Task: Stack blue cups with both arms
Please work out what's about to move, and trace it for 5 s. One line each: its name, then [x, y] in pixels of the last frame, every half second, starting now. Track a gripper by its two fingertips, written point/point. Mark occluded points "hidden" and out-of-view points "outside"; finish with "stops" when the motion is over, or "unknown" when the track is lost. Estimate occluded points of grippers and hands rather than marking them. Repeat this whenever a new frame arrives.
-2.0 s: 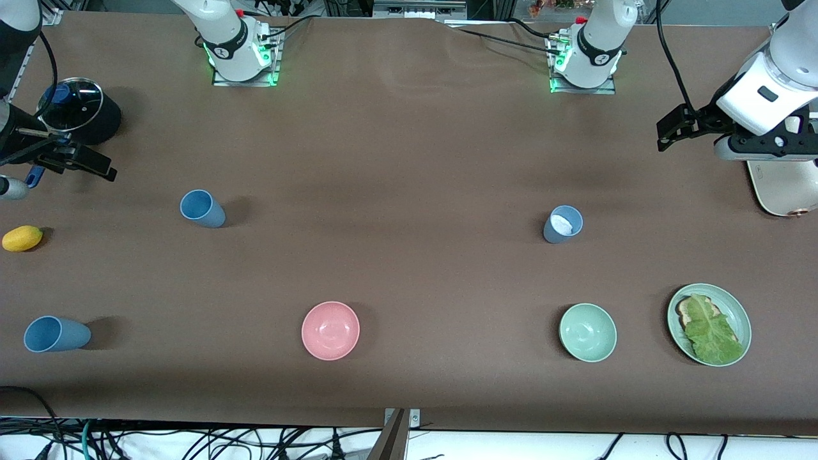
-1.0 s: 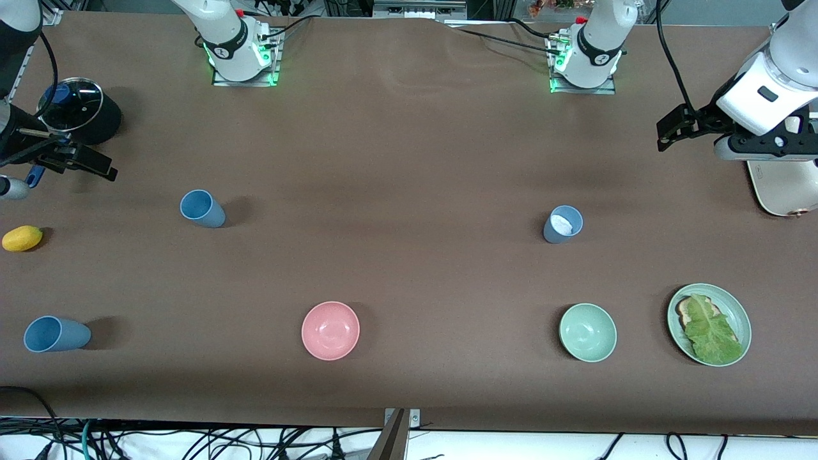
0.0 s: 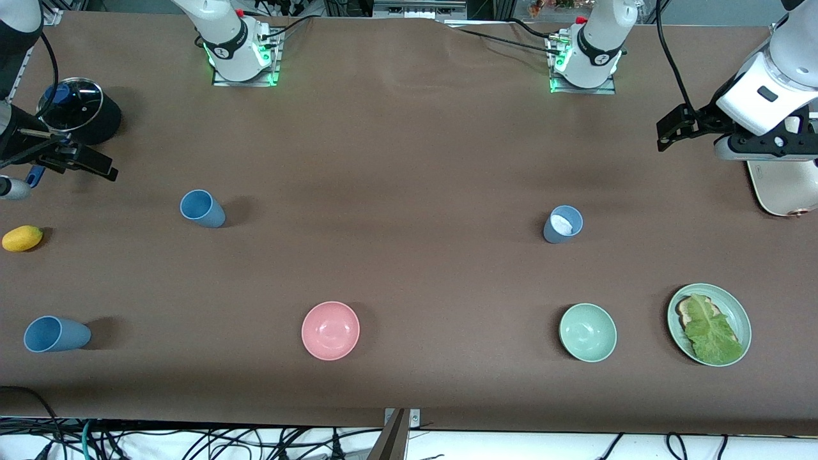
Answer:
pale blue cup with whitish interior: [562, 225] [562, 225] [562, 225] [562, 225] [562, 225] [562, 225] [562, 225] [562, 225] [563, 225] [563, 225] [516, 215]
robot's left gripper: [661, 146]/[713, 147] [661, 146]/[713, 147] [661, 146]/[713, 147] [659, 146]/[710, 147] [636, 158]/[685, 161] [612, 193]/[656, 196] [584, 219]/[622, 222] [567, 221]/[598, 226] [579, 226]/[583, 226] [586, 227]/[586, 227] [537, 217]/[537, 217]
robot's right gripper: [67, 169]/[114, 176] [67, 169]/[114, 176] [67, 169]/[114, 176] [69, 170]/[115, 177] [98, 191]/[139, 199] [136, 209]/[171, 215] [150, 207]/[184, 211] [156, 200]/[189, 205] [158, 196]/[191, 200] [161, 196]/[194, 200] [169, 198]/[193, 201]

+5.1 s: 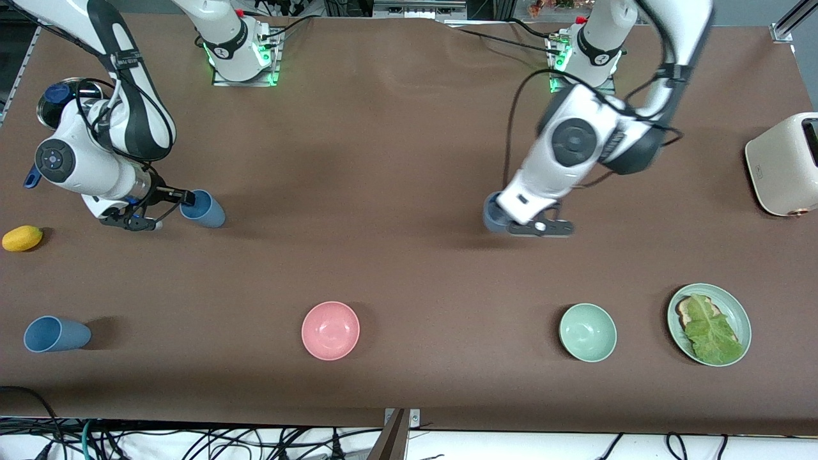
blue cup: [202, 208] [198, 206] [216, 211] [278, 212] [355, 212] [389, 206] [409, 201] [422, 201] stops
pale blue cup with whitish interior: [501, 212] [433, 204] [425, 205] stops
robot's left gripper: [516, 211]/[517, 211] [445, 200]/[445, 200] [433, 204]/[440, 204] [453, 191]/[490, 191] [540, 205]/[585, 210] [599, 190]/[648, 191] [628, 180]/[680, 179] [647, 188]/[699, 185] [652, 173]/[702, 168] stops
robot's right gripper: [172, 199]/[191, 202] [181, 202]/[183, 202] [191, 208]/[193, 209] [266, 212]/[268, 212] [345, 207]/[347, 208] [374, 200]/[376, 201] [398, 194]/[400, 195] [406, 196]/[408, 196] [400, 194]/[402, 195] [403, 193]/[405, 194] [407, 195]/[409, 195]

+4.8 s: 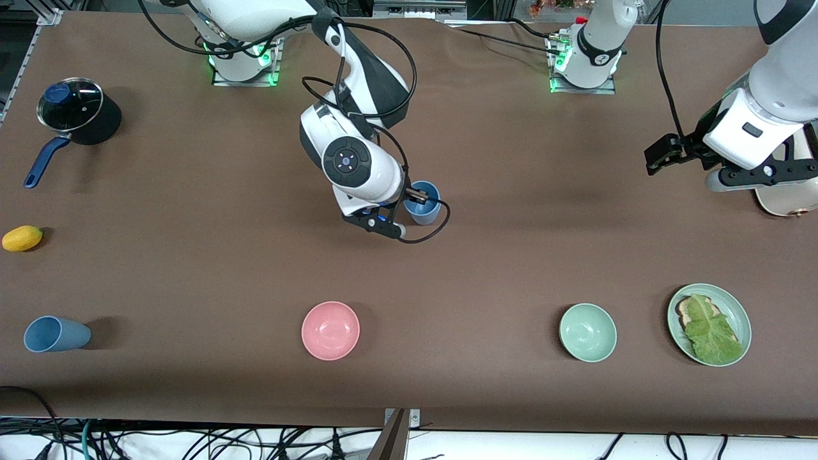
robot's right gripper: [406, 195]/[408, 195] [406, 197]/[408, 198] [412, 191]/[414, 192] [399, 186]/[416, 191] [372, 190]/[408, 202] [290, 204]/[331, 212] [193, 206]/[238, 212] [130, 184]/[177, 189] [90, 157]/[138, 157] [86, 166]/[134, 168] [82, 175]/[128, 182]

